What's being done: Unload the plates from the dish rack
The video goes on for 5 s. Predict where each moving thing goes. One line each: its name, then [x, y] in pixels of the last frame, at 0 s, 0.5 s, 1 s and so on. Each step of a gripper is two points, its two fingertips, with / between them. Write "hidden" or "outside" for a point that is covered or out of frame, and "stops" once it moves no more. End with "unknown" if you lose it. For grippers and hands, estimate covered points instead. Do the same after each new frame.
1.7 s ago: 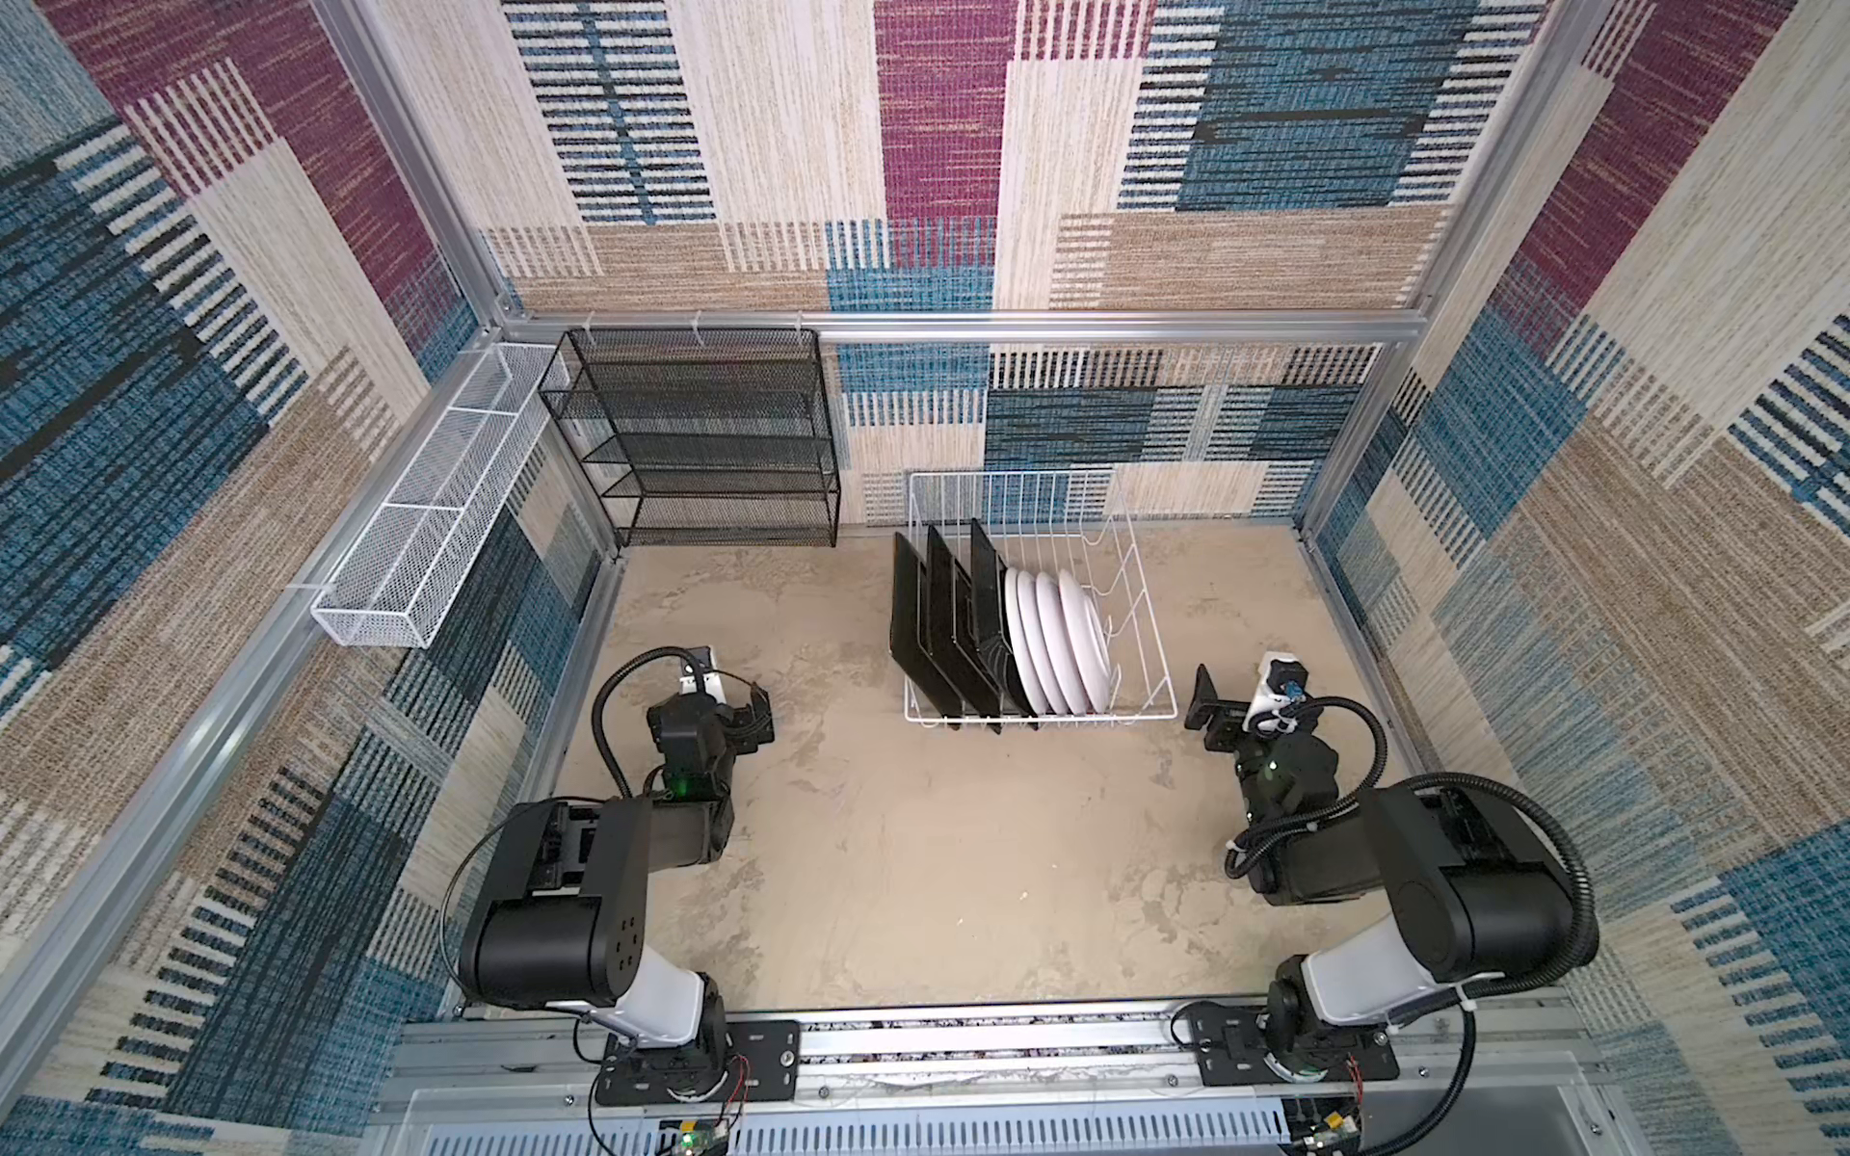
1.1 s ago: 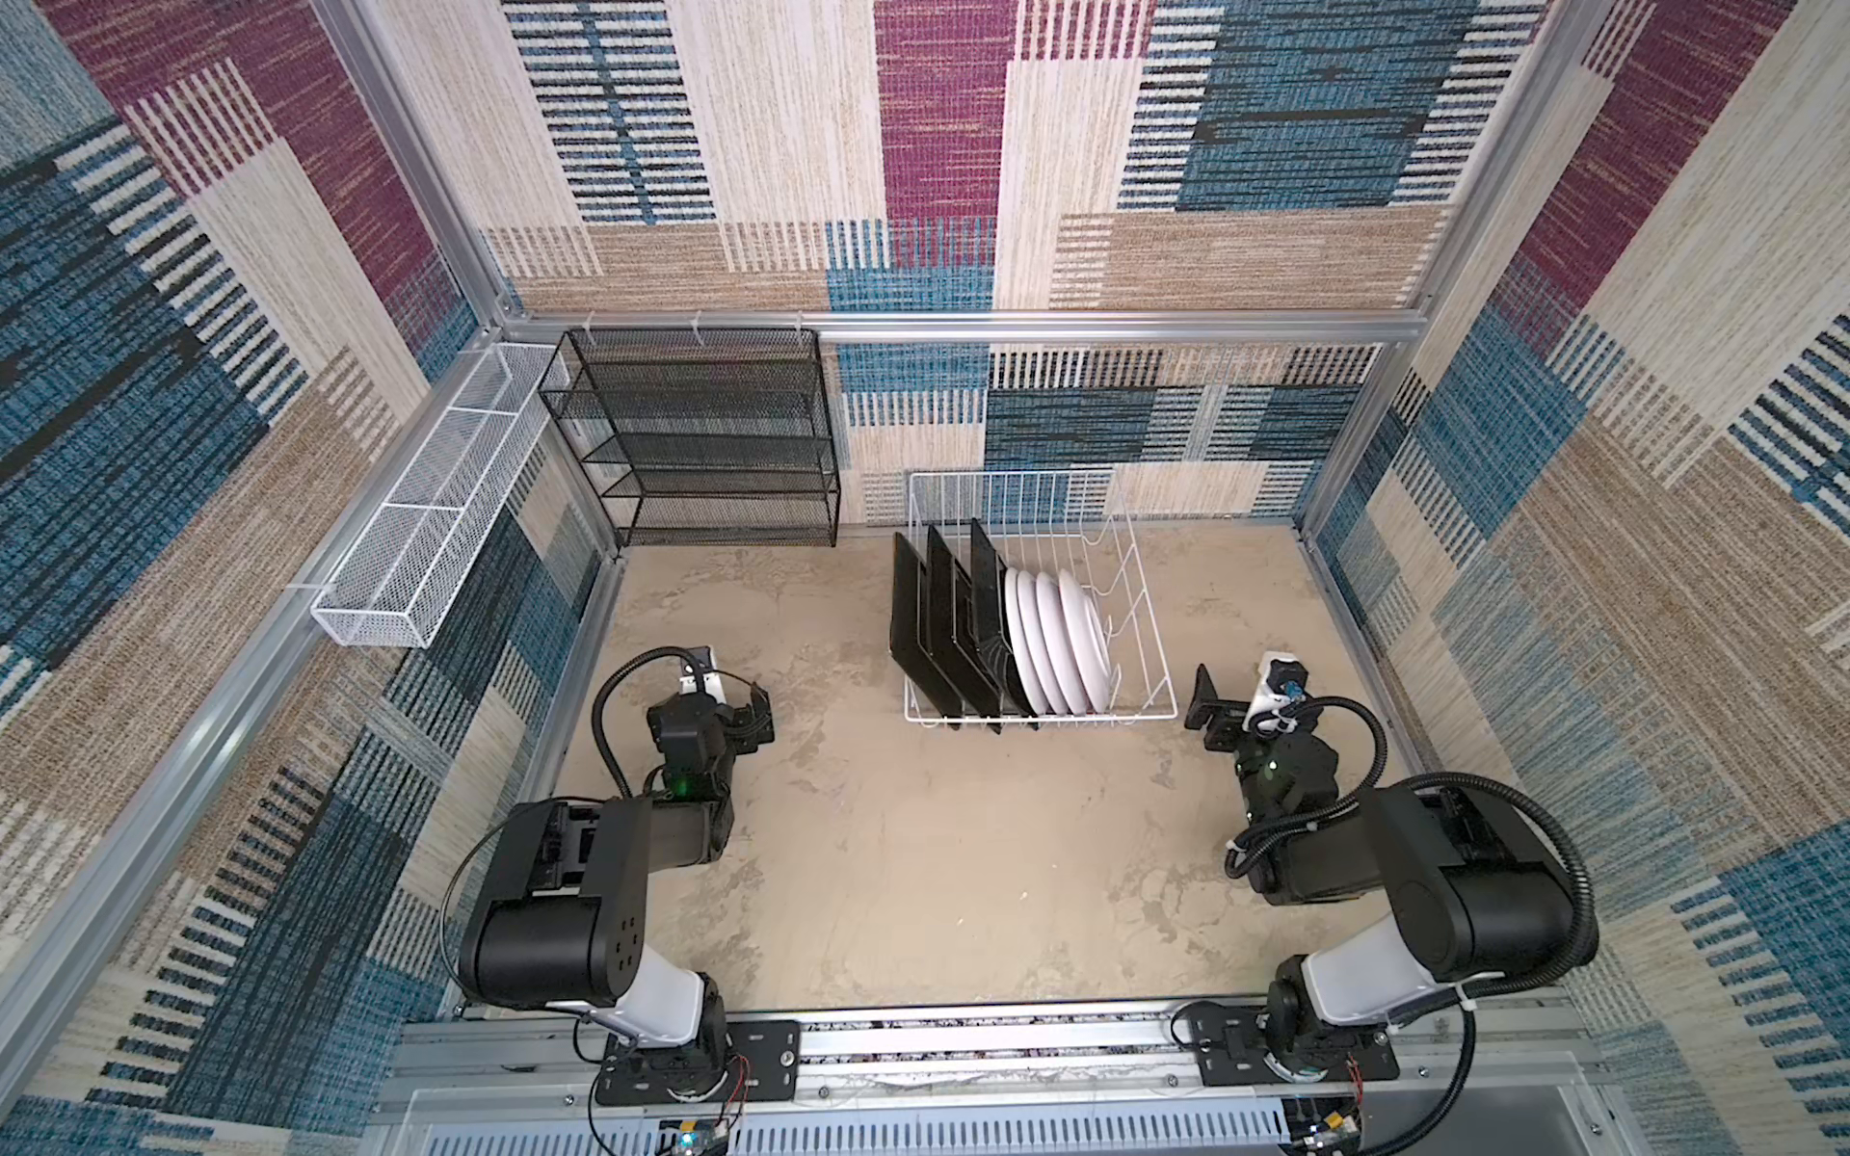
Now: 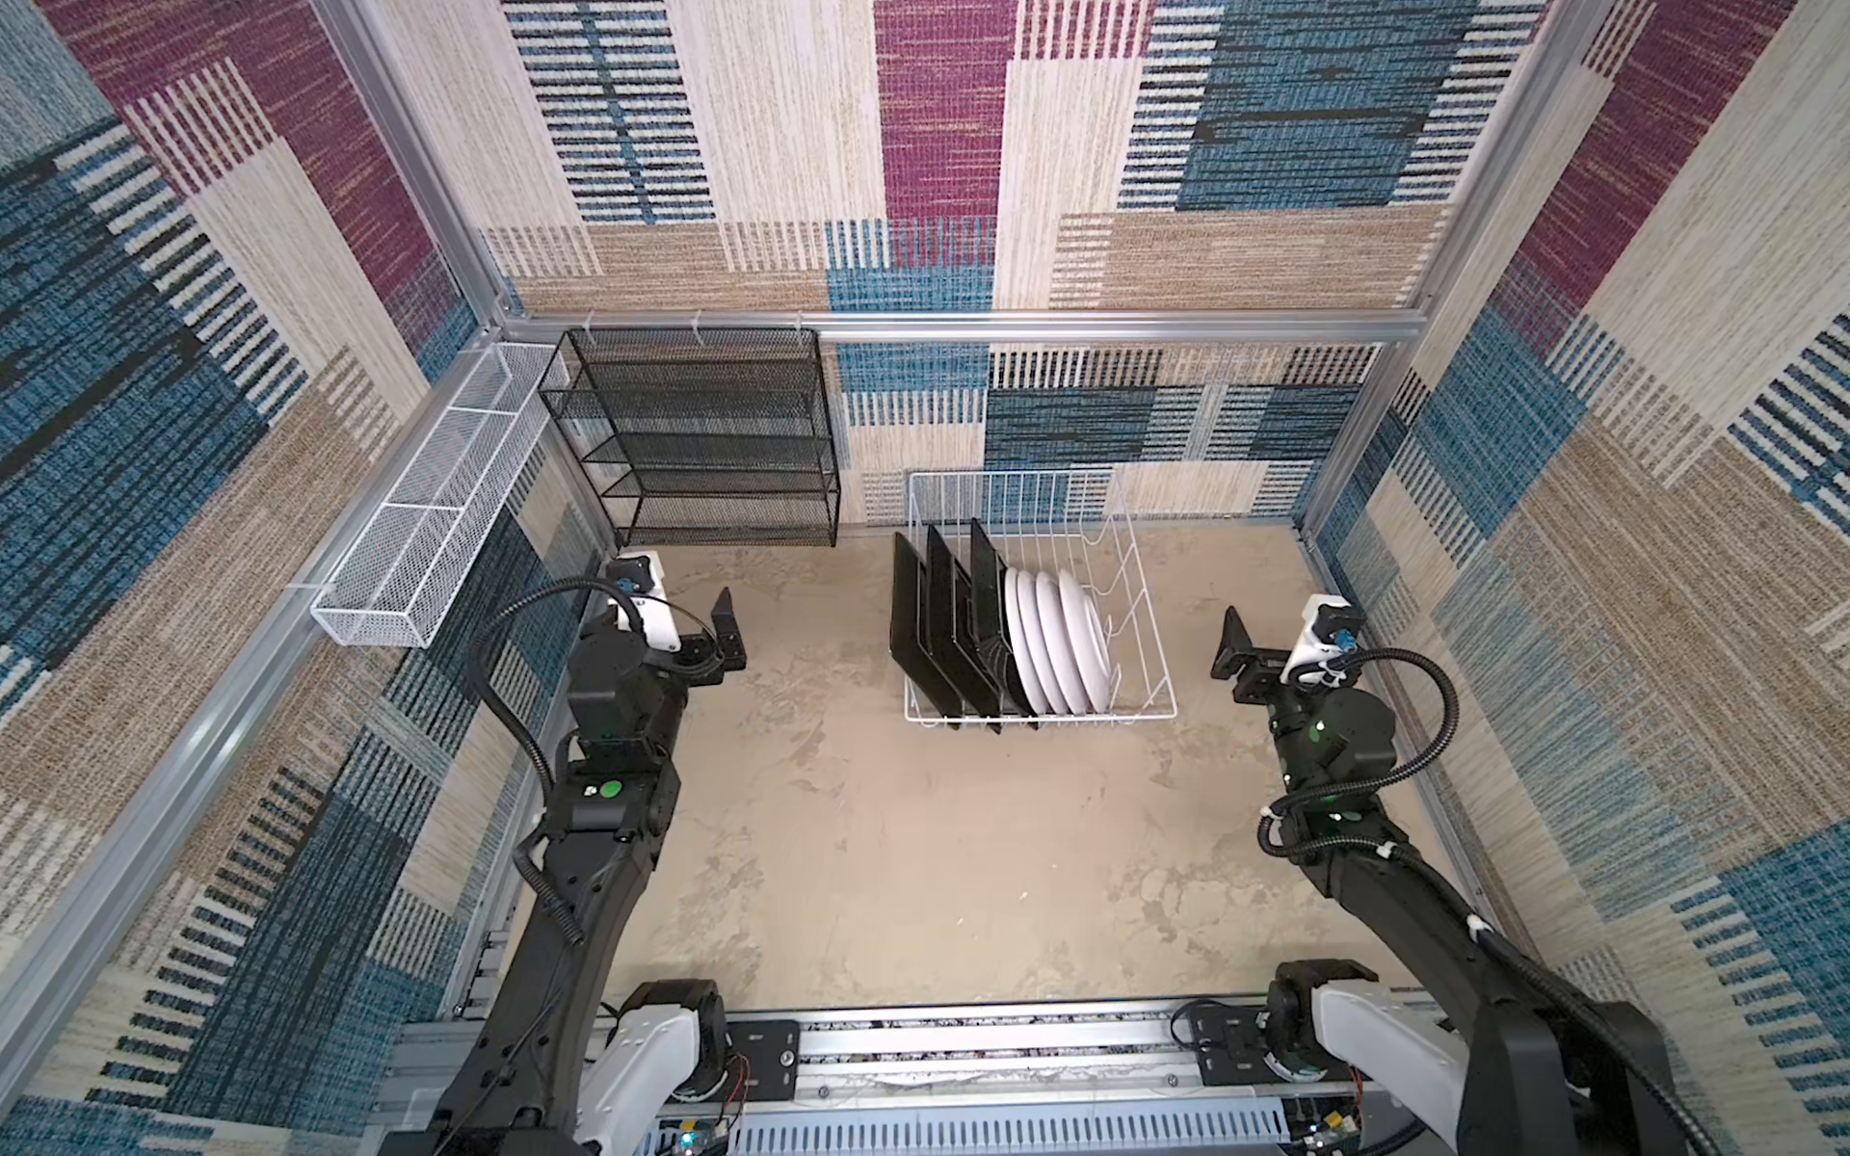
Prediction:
robot's left gripper: [637, 601]/[726, 593] [737, 604]/[811, 595] [831, 602]/[894, 593] [873, 594]/[919, 586] [886, 611]/[922, 604] [898, 614]/[930, 607] [905, 619]/[932, 612] [913, 620]/[932, 614] [922, 616]/[932, 612] stops
robot's right gripper: [1232, 609]/[1316, 617] [1184, 594]/[1259, 580] [1145, 608]/[1203, 584] [1142, 620]/[1197, 596] stops

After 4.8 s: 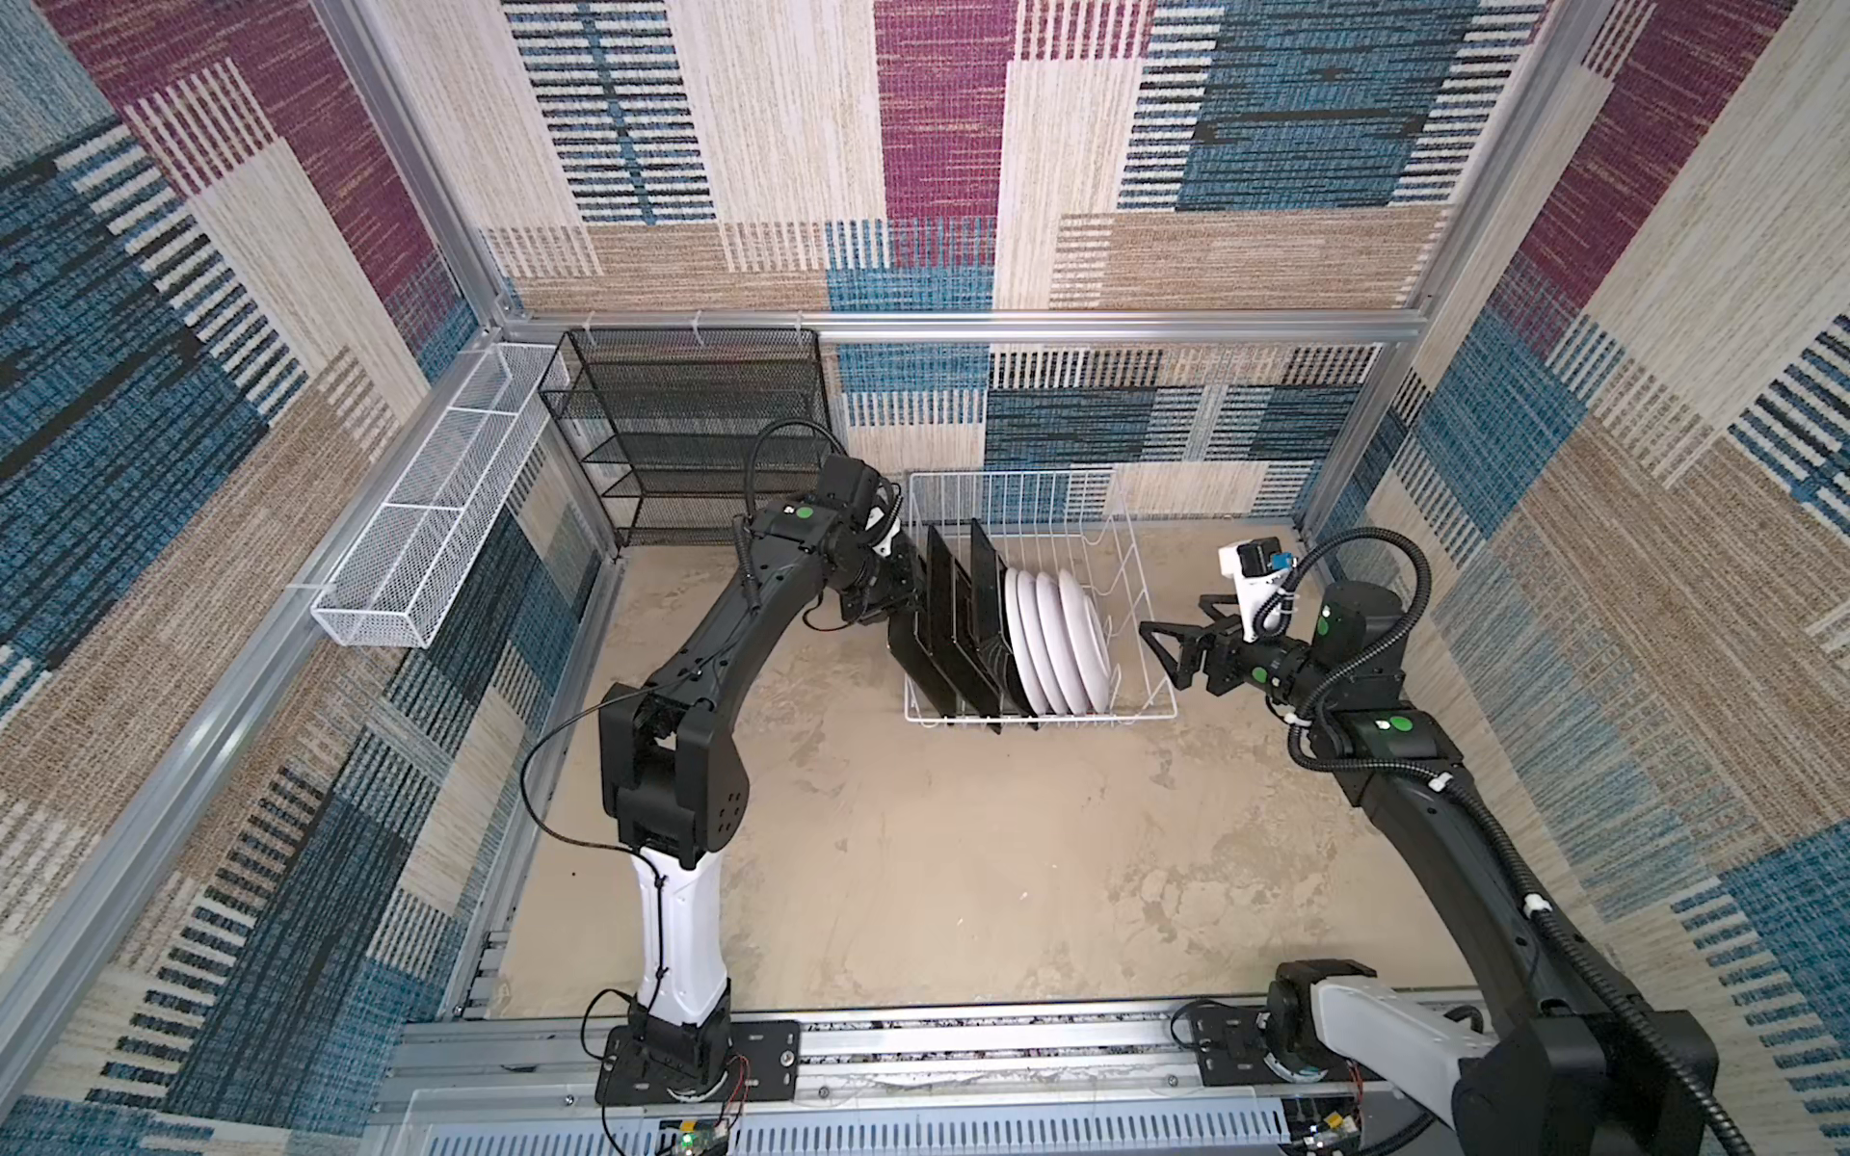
black square plate: [919, 624] [908, 611] [888, 594] [856, 575] [849, 566] [871, 558] [908, 554] [934, 571] [944, 575] stops
robot's left gripper: [919, 609]/[929, 604] [910, 595]/[920, 591] [888, 578]/[899, 574] [857, 559]/[869, 557] [847, 563]/[860, 565] [868, 594]/[878, 603] [900, 594]/[907, 605] [930, 603]/[933, 613] [935, 610]/[938, 621] stops
robot's right gripper: [1143, 626]/[1200, 601] [1143, 617]/[1200, 592] [1138, 614]/[1192, 590] [1127, 610]/[1170, 591] [1114, 562]/[1147, 563] [1082, 546]/[1111, 558] [1052, 522]/[1078, 543] [1013, 529]/[1043, 550] [1001, 565]/[1023, 583] [994, 575]/[1009, 589] [1001, 581]/[1004, 584]

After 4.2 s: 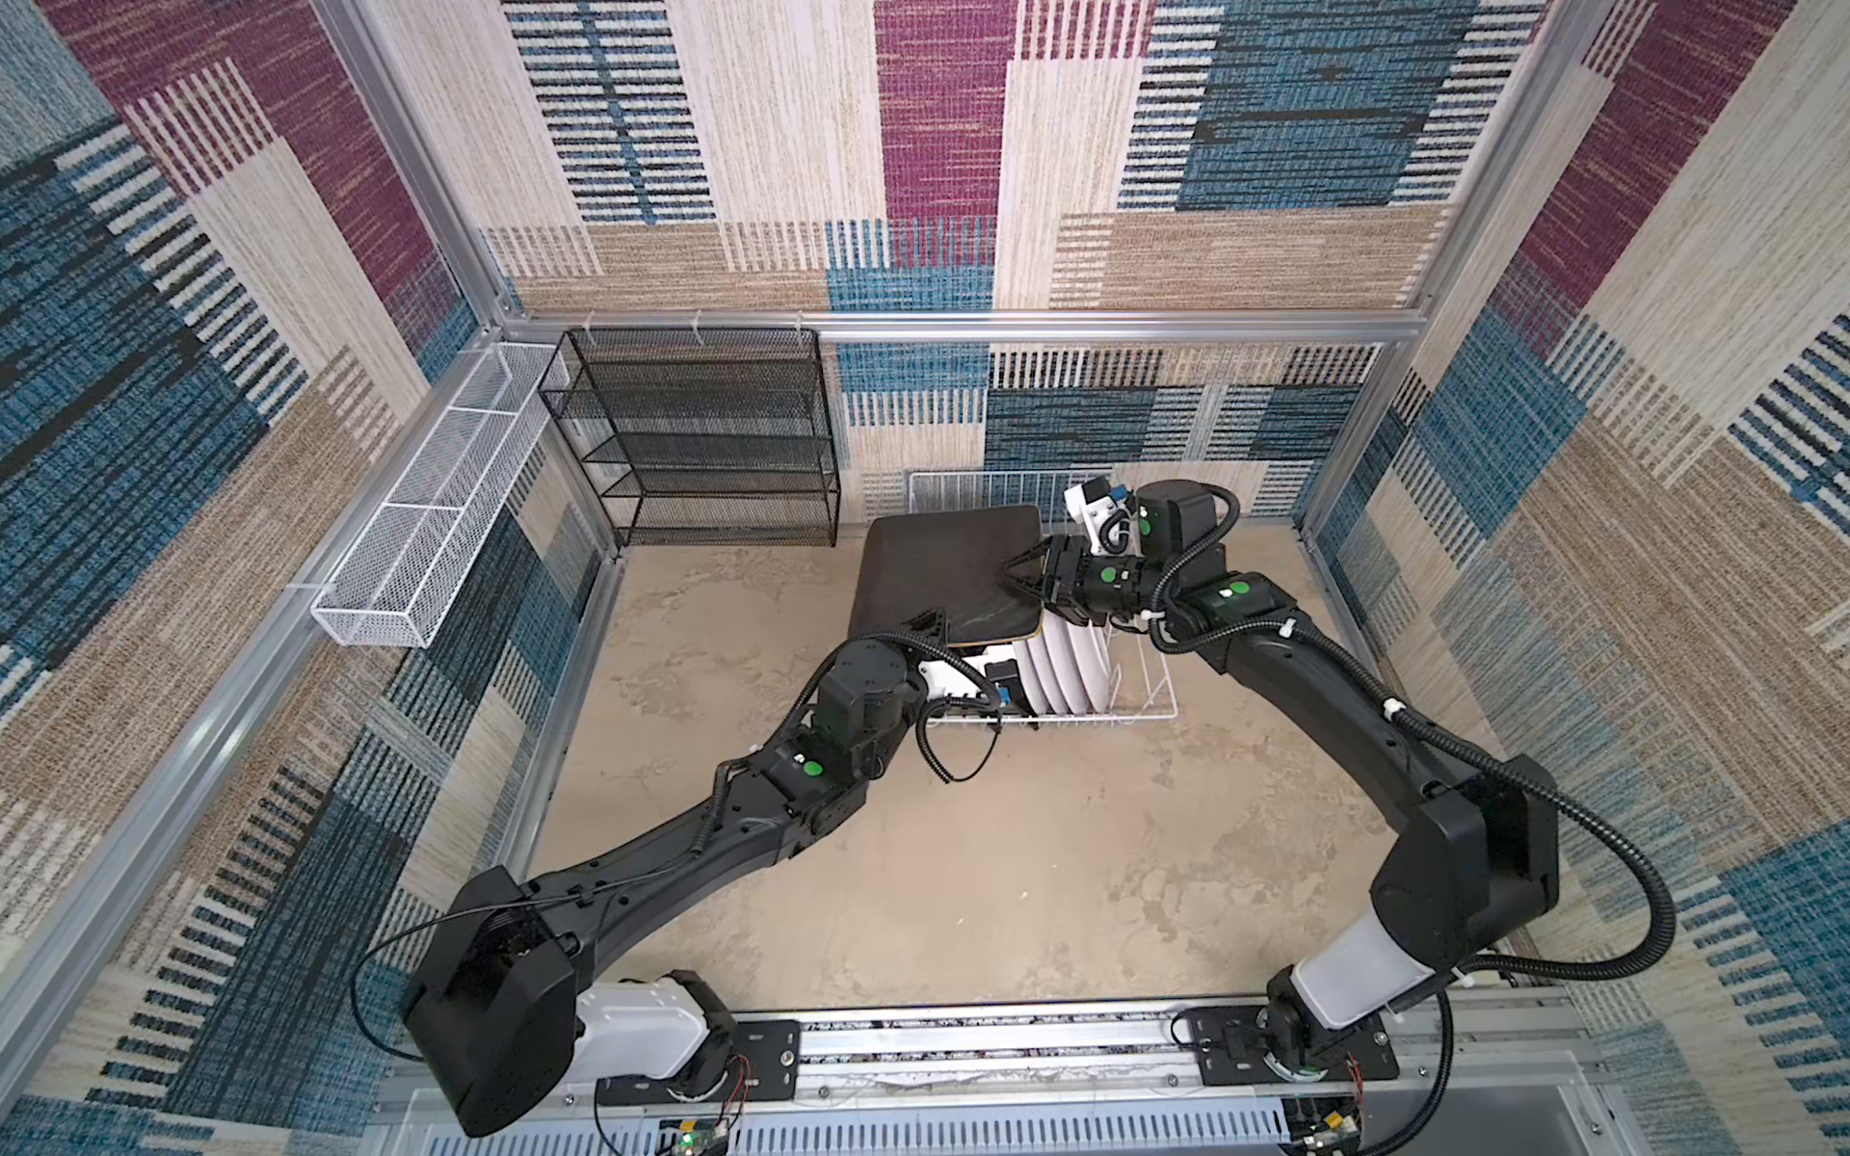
black square plate: [948, 578] [952, 575] [956, 572] [967, 566] [1003, 547] [1030, 533] [1023, 538] [1015, 544] [1007, 551] [998, 552] [991, 553]
robot's left gripper: [939, 608]/[942, 618] [944, 610]/[946, 620] [946, 605]/[948, 615] [938, 574]/[956, 623] [904, 580]/[947, 648] [841, 545]/[924, 596] [839, 533]/[902, 528] [903, 575]/[940, 551] [936, 575]/[956, 552] stops
robot's right gripper: [997, 569]/[1017, 587] [995, 579]/[1005, 588] [1003, 580]/[1004, 582] [1013, 569]/[1017, 575] [1062, 535]/[1065, 541] [1086, 534]/[1088, 540] [1076, 542]/[1078, 546] [1066, 541]/[1068, 545] [1052, 552]/[1054, 556] [1046, 549]/[1047, 553] [1037, 551]/[1037, 555]

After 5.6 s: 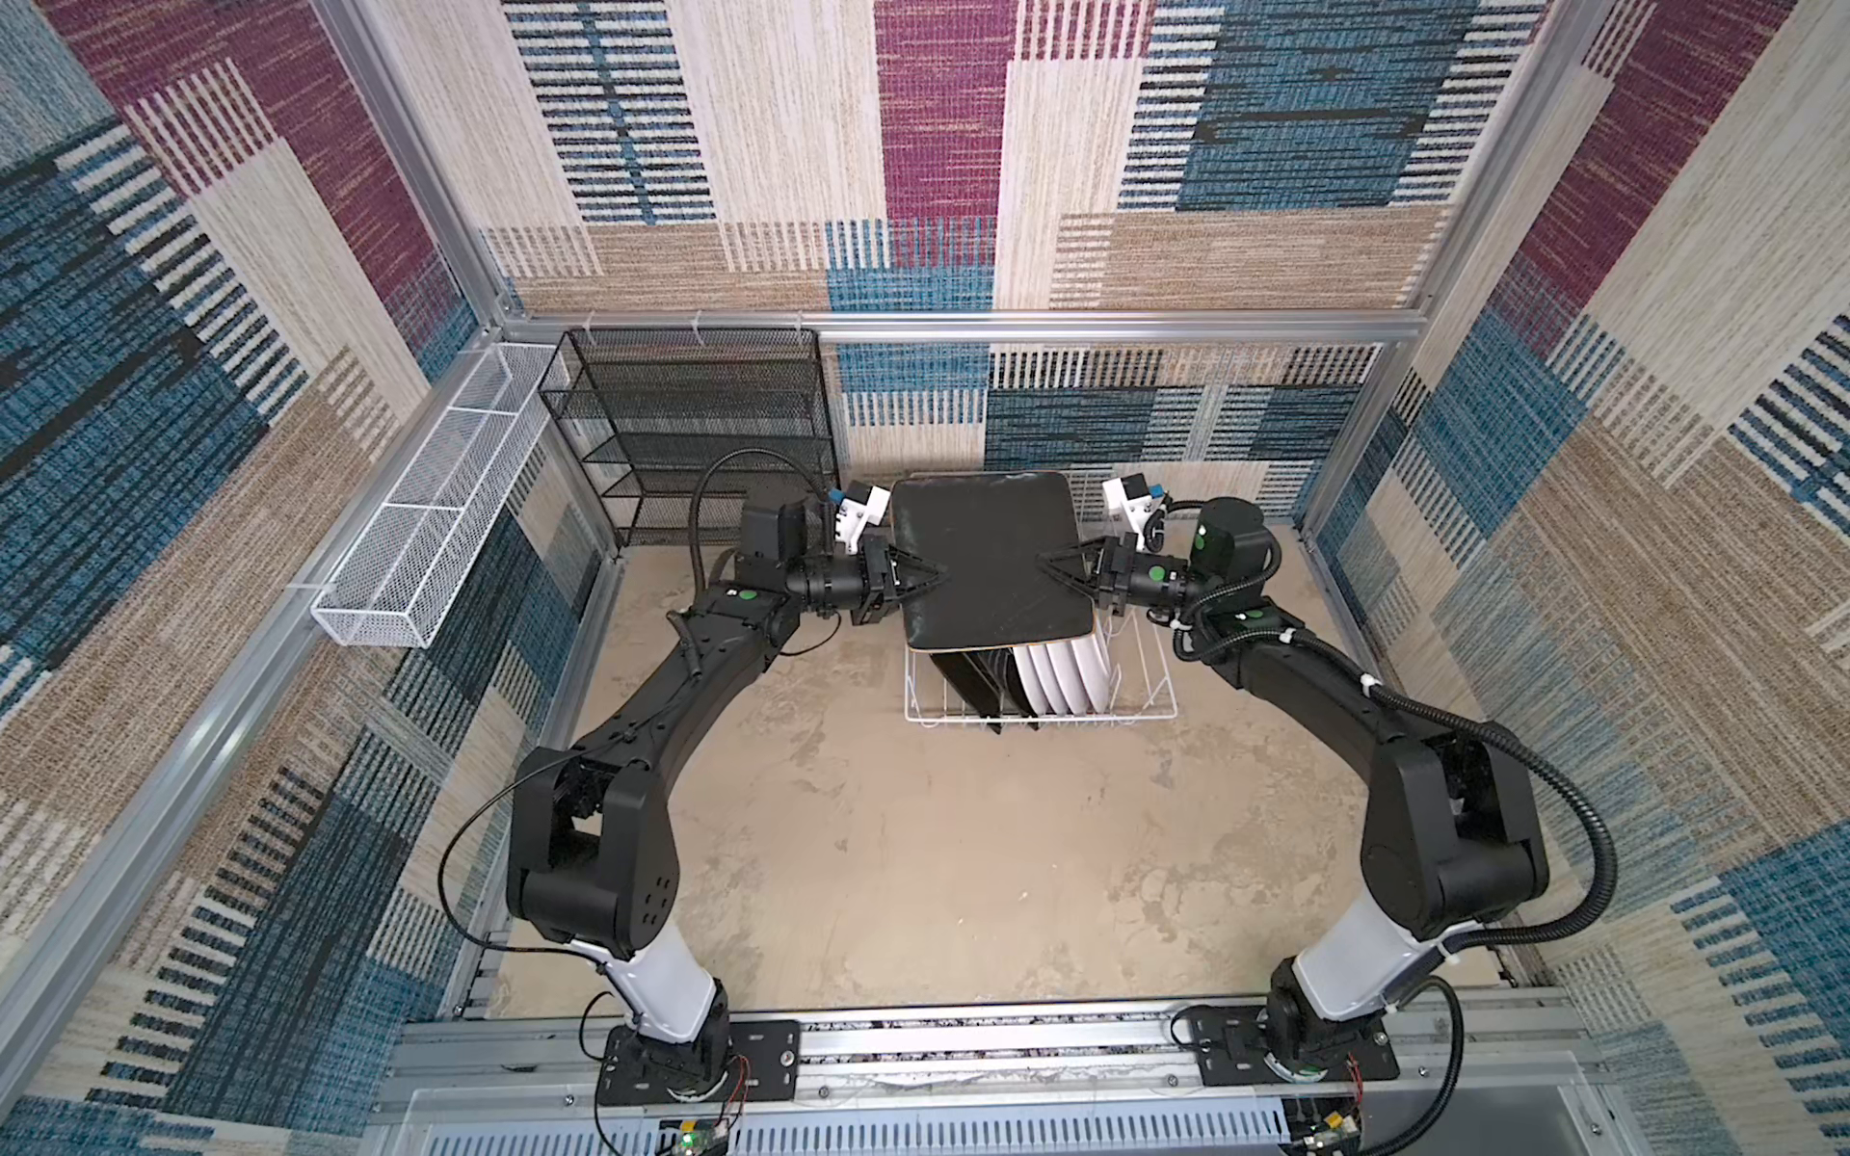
black square plate: [991, 561] [991, 555] [951, 555] [861, 558] [781, 598] [772, 624] [786, 656] [786, 668] stops
robot's left gripper: [949, 579]/[952, 575] [941, 572]/[945, 567] [899, 571]/[903, 567] [813, 576]/[821, 572] [738, 615]/[748, 612] [736, 634]/[745, 632] [752, 661]/[760, 659] [753, 670]/[761, 668] [756, 682]/[763, 679] stops
robot's right gripper: [1036, 561]/[1037, 564] [1036, 543]/[1041, 555] [1058, 521]/[1092, 534] [1043, 567]/[1095, 538] [1028, 597]/[1080, 556] [1017, 611]/[1067, 568] [1015, 615]/[1065, 573] [1013, 616]/[1063, 576] [1014, 611]/[1066, 571] stops

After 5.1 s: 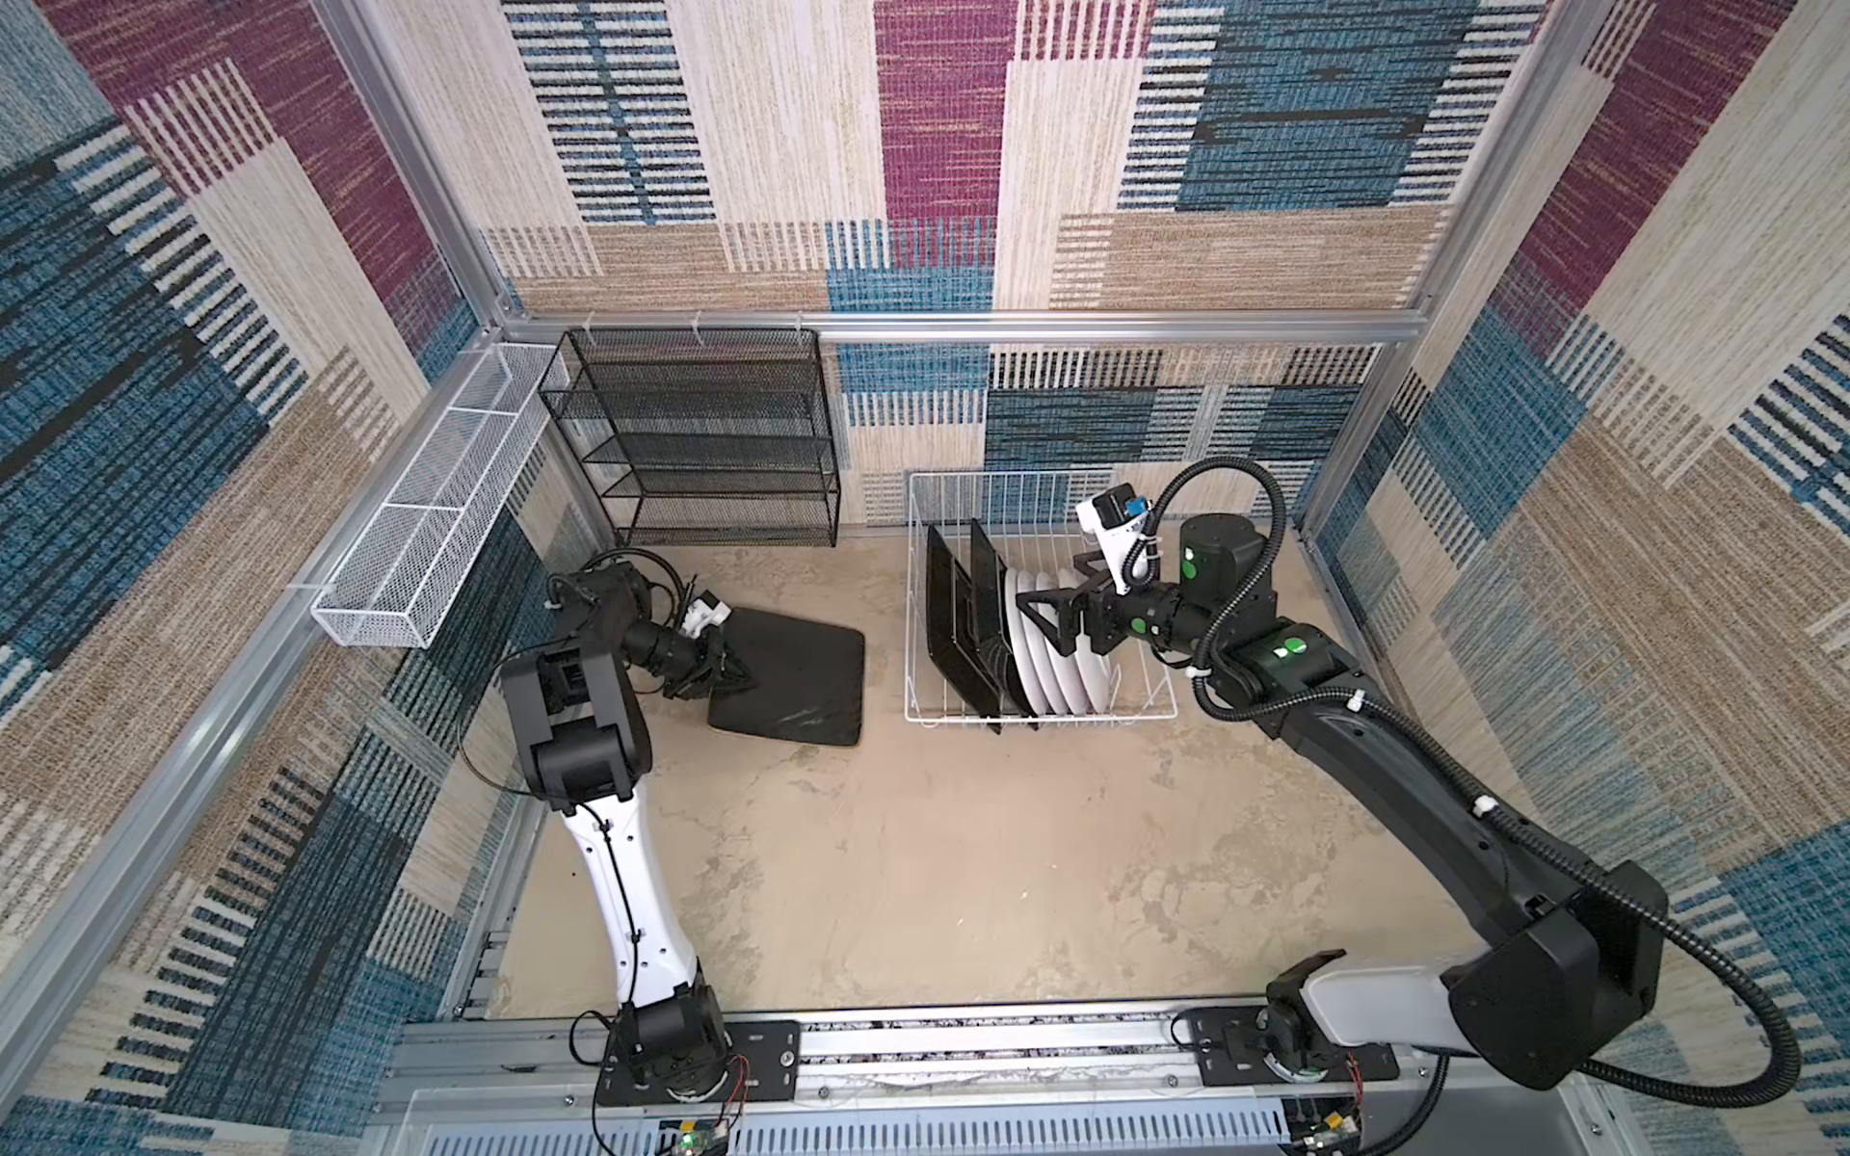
robot's left gripper: [746, 692]/[755, 686] [727, 709]/[744, 700] [715, 711]/[738, 699] [672, 701]/[715, 686] [738, 636]/[795, 627] [811, 615]/[877, 612] [875, 617]/[932, 613] [910, 607]/[950, 602] [935, 614]/[966, 609] stops
robot's right gripper: [1019, 598]/[1074, 562] [1024, 596]/[1081, 560] [1028, 596]/[1086, 561] [1034, 603]/[1094, 571] [1037, 611]/[1098, 582] [1040, 603]/[1104, 579] stops

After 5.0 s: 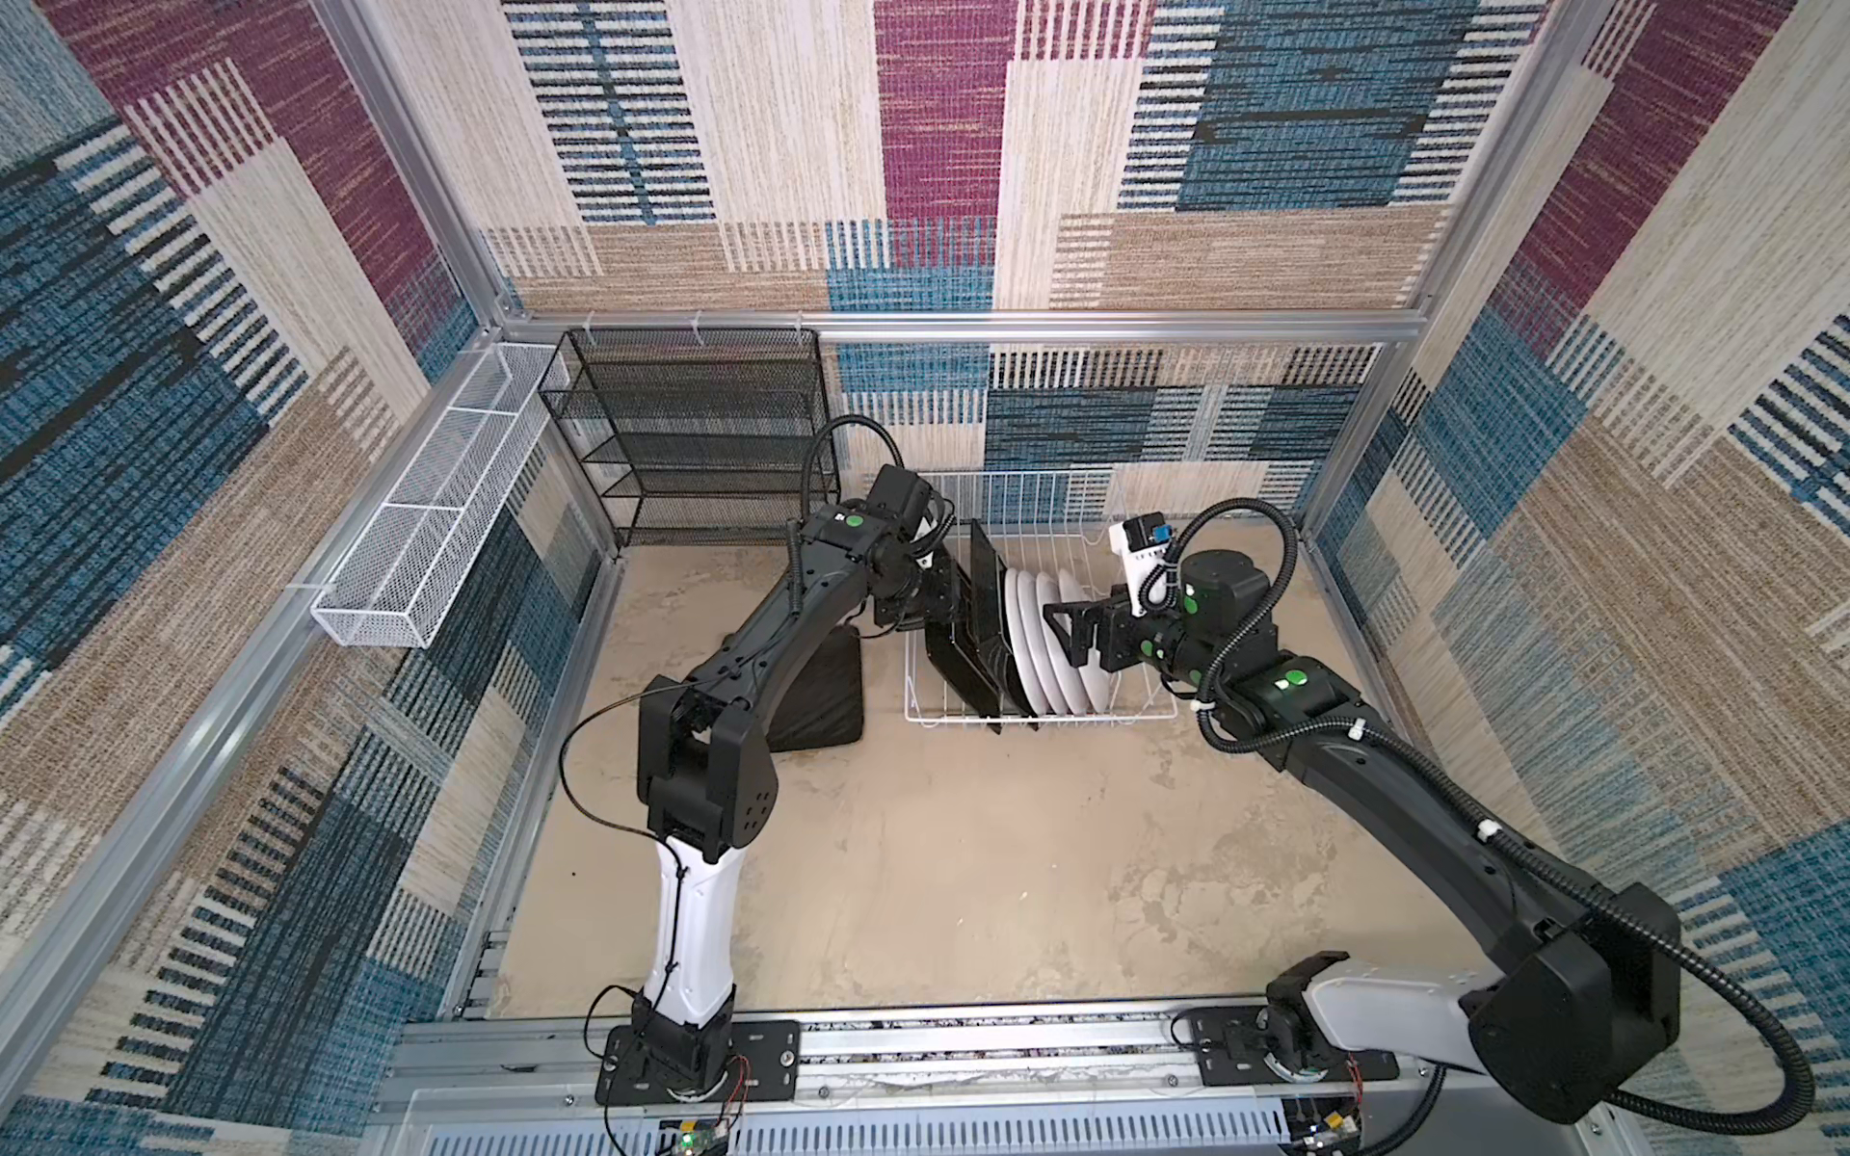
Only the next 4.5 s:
floral square plate with black underside: [960, 627] [960, 627] [963, 627] [960, 624] [953, 618] [938, 606] [906, 582] [872, 557] [872, 565] [893, 564]
robot's left gripper: [941, 623]/[966, 618] [948, 623]/[966, 619] [962, 619]/[972, 616] [961, 616]/[970, 613] [953, 606]/[962, 602] [934, 597]/[944, 594] [903, 572]/[914, 571] [867, 577]/[879, 580] [856, 600]/[866, 609] [873, 600]/[880, 611]
robot's right gripper: [1045, 610]/[1110, 592] [1042, 608]/[1107, 590] [1043, 604]/[1108, 585] [1047, 601]/[1114, 582] [1051, 596]/[1118, 577] [1050, 594]/[1116, 574] [1042, 589]/[1107, 569] [1031, 580]/[1088, 568] [1035, 548]/[1071, 562] [1018, 516]/[1045, 542]

